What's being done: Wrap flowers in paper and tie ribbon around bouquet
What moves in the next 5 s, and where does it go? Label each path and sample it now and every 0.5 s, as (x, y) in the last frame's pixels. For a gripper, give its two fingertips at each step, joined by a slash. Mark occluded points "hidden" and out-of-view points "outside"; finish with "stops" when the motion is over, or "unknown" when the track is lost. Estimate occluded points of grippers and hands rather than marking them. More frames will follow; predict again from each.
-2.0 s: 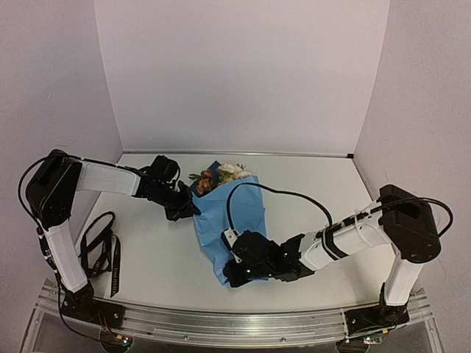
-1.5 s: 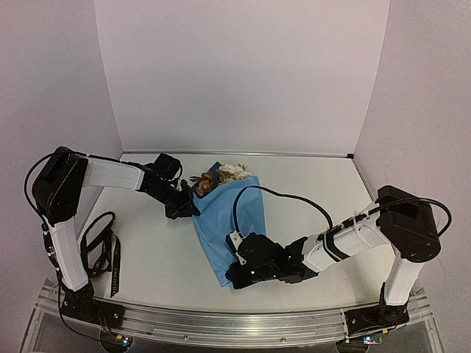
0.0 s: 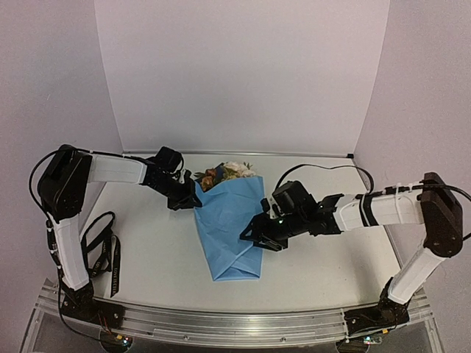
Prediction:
blue wrapping paper: (231, 224) (232, 224) (237, 224) (237, 223) (236, 222) (236, 220) (237, 219) stops
left gripper: (202, 204)/(200, 207) (205, 201)/(194, 207) (213, 210)/(205, 214) (214, 217)/(210, 220) (204, 203)/(200, 207) (202, 198)/(197, 202) (203, 199)/(199, 203) (204, 199)/(200, 203) (224, 218)/(220, 222) (237, 232)/(233, 235) (236, 234)/(233, 236)
right gripper: (240, 237)/(255, 245) (253, 242)/(260, 247) (260, 245)/(262, 252) (261, 246)/(263, 253) (261, 246)/(262, 253) (260, 246)/(262, 252) (260, 244)/(262, 250) (260, 243)/(262, 248) (261, 242)/(263, 247) (262, 244)/(265, 249) (261, 248)/(265, 252)

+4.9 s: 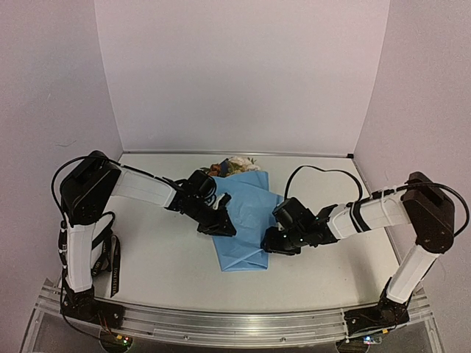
blue wrapping paper: (240, 217) (238, 218) (237, 223) stops
left gripper: (236, 233)/(233, 236) (235, 235)/(233, 238) (234, 258)/(231, 261) (233, 265)/(231, 268) (233, 265)/(231, 268) (227, 263)/(225, 266) (220, 260)/(218, 263) (213, 253)/(209, 256) (210, 234)/(206, 238) (212, 218)/(208, 222) (210, 198)/(206, 203)
right gripper: (262, 247)/(266, 252) (258, 251)/(262, 255) (256, 260)/(259, 264) (256, 259)/(262, 265) (242, 258)/(247, 262) stops

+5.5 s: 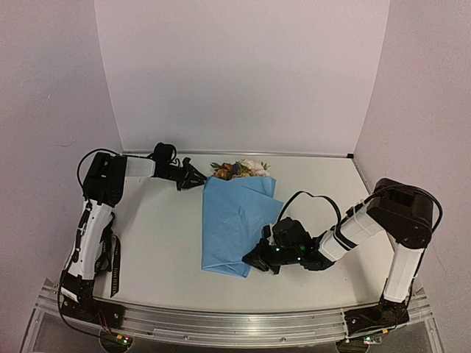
left gripper: (208, 179)/(205, 183) (197, 176)/(194, 181) (213, 197)/(211, 201) (218, 201)/(216, 205) (213, 191)/(211, 195) (203, 185)/(199, 190) (189, 182)/(182, 189) (175, 180)/(164, 189) (157, 190)/(144, 201) (135, 220)/(121, 231) (128, 229)/(115, 240)
right gripper: (242, 260)/(245, 263) (244, 260)/(247, 263) (246, 260)/(249, 264) (247, 260)/(250, 264) (247, 260)/(250, 264) (250, 258)/(255, 262) (254, 253)/(264, 259) (259, 249)/(273, 255) (264, 245)/(281, 252) (271, 242)/(289, 250) (277, 238)/(294, 248)

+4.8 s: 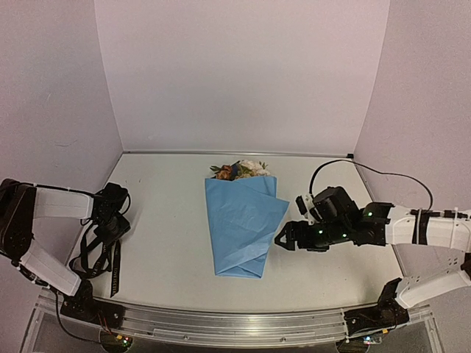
black printed ribbon: (101, 252) (106, 249) (129, 235) (150, 234) (153, 234) (167, 239) (185, 246) (204, 254) (216, 257) (227, 259) (228, 266)
left gripper: (123, 235)/(108, 247) (138, 220)/(127, 230) (178, 194)/(175, 198) (204, 192)/(201, 196) (201, 190)/(199, 195) (182, 211)/(179, 216) (157, 242)/(153, 246) (131, 272)/(127, 275) (112, 259)/(107, 263) (95, 221)/(90, 225) (97, 227)/(92, 231)
right gripper: (274, 240)/(293, 249) (274, 236)/(291, 248) (236, 237)/(255, 255) (191, 225)/(211, 247) (208, 215)/(217, 226) (237, 218)/(243, 225) (271, 225)/(276, 231) (305, 232)/(310, 236) (334, 232)/(338, 236) (363, 228)/(367, 232) (361, 237)/(366, 241)

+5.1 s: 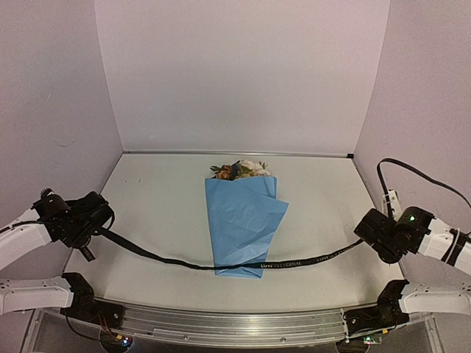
blue wrapping paper: (242, 222) (242, 222) (242, 222) (242, 222) (242, 222) (240, 222) (238, 218) (239, 211) (241, 221) (243, 230) (244, 235)
black printed ribbon: (228, 267) (235, 269) stops
left gripper: (98, 229)/(93, 233) (94, 214)/(77, 236) (136, 213)/(118, 231) (178, 213)/(159, 227) (209, 217)/(191, 227) (216, 227)/(202, 236) (221, 224)/(210, 231) (223, 217)/(212, 222) (220, 225)/(210, 231) (218, 234)/(208, 241) (208, 218)/(193, 231)
right gripper: (361, 238)/(365, 242) (372, 232)/(378, 236) (337, 234)/(350, 239) (302, 236)/(322, 241) (273, 237)/(295, 242) (258, 236)/(273, 241) (257, 230)/(266, 235) (259, 218)/(267, 223) (262, 228)/(272, 233) (264, 238)/(277, 243) (272, 234)/(291, 243)

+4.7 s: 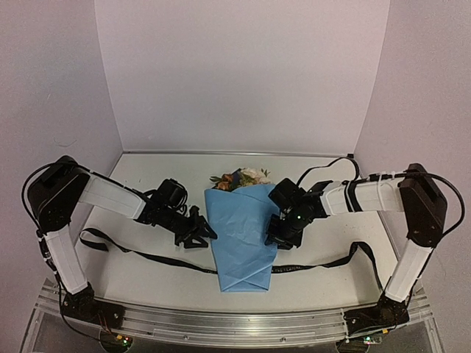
black printed ribbon: (239, 269) (239, 269) (239, 269) (239, 269) (239, 269) (239, 269) (238, 261) (236, 247) (235, 237) stops
left gripper: (217, 238)/(208, 246) (190, 215)/(174, 232) (145, 223)/(129, 247) (119, 229)/(104, 252) (121, 232)/(107, 253) (120, 233)/(108, 251) (121, 224)/(111, 237) (122, 206)/(113, 217) (124, 196)/(116, 207) (132, 205)/(122, 217) (130, 206)/(121, 218)
right gripper: (266, 243)/(279, 248) (285, 235)/(307, 245) (317, 245)/(344, 258) (337, 252)/(365, 268) (335, 254)/(362, 272) (338, 256)/(356, 270) (336, 245)/(348, 254) (331, 225)/(340, 230) (330, 215)/(338, 220) (328, 198)/(334, 203) (319, 196)/(327, 200)

